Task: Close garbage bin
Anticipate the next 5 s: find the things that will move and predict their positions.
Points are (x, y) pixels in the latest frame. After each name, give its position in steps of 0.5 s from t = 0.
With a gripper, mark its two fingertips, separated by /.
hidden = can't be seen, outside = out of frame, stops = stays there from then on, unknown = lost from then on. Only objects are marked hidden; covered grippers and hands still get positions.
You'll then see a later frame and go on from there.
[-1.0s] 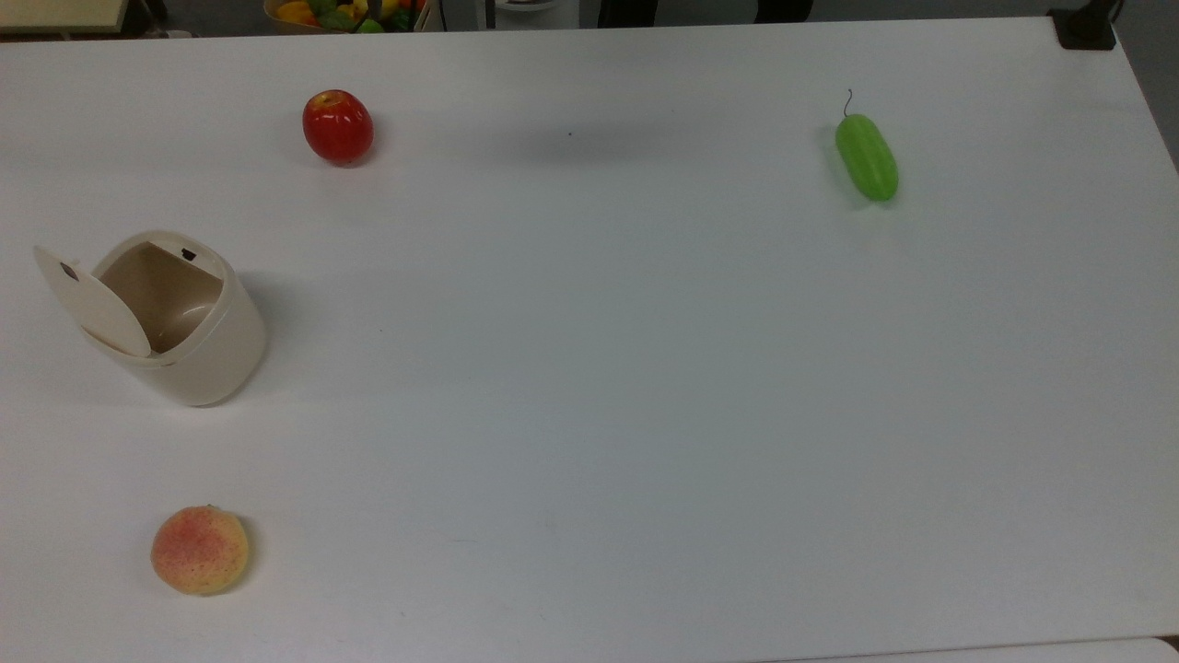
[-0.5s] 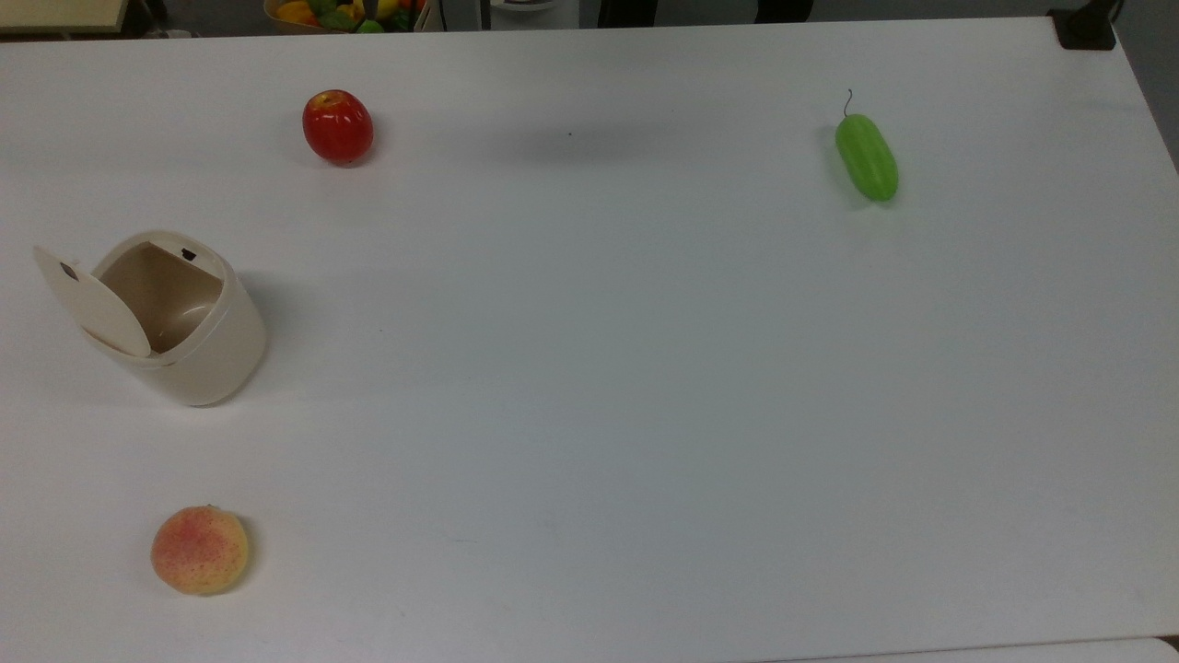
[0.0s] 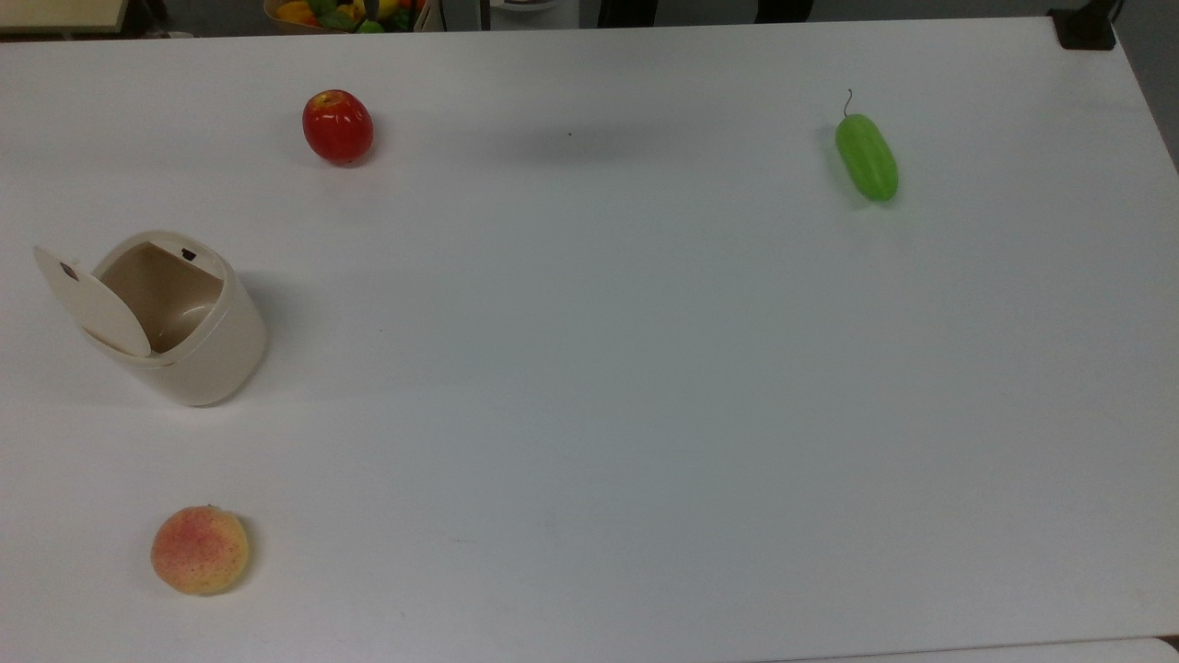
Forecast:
white garbage bin lid: (94, 302) (94, 302) (94, 302) (94, 302) (94, 302) (94, 302) (95, 302) (101, 301) (117, 298) (139, 297) (150, 295)
gripper: (380, 14)/(481, 23) (413, 28)/(452, 30) (410, 28)/(411, 28) (267, 72)/(268, 72) (115, 130)/(116, 131) (8, 182)/(9, 183) outside (50, 286)/(50, 287) (110, 283)/(111, 284) (154, 261)/(155, 262) (169, 264)/(169, 264)

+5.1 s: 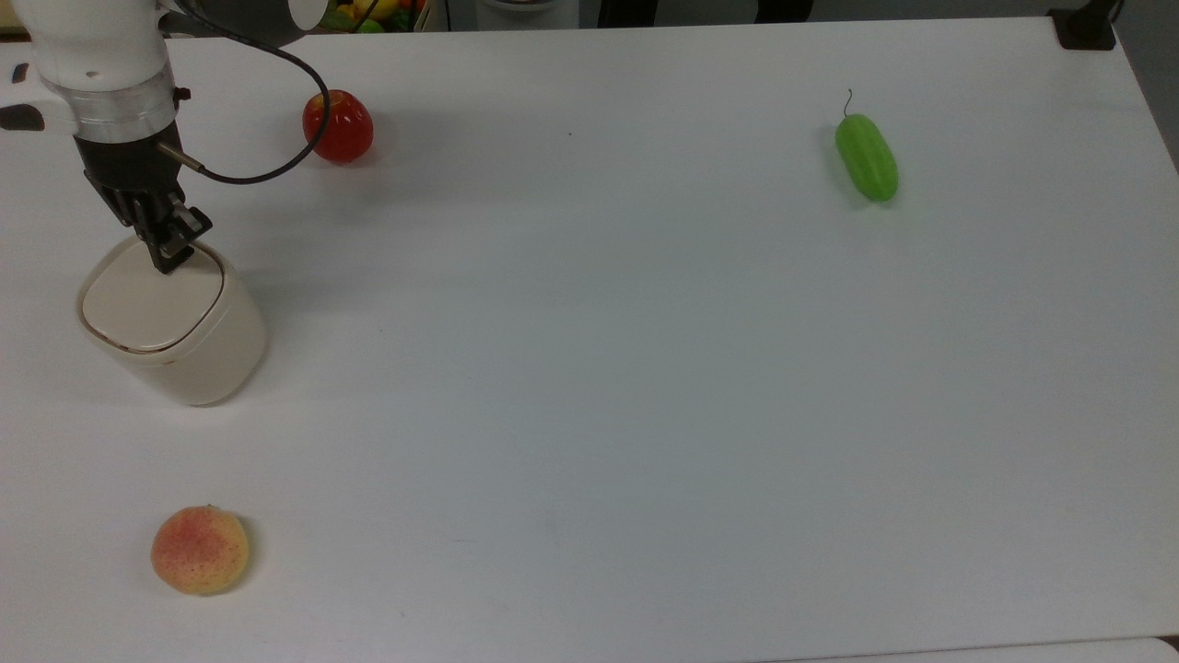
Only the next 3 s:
gripper: (170, 264)/(170, 265) (171, 265)/(171, 266) (179, 254)/(179, 254) (285, 205)/(286, 205) (465, 121)/(466, 122) (472, 59)/(477, 59) (425, 42)/(511, 47)

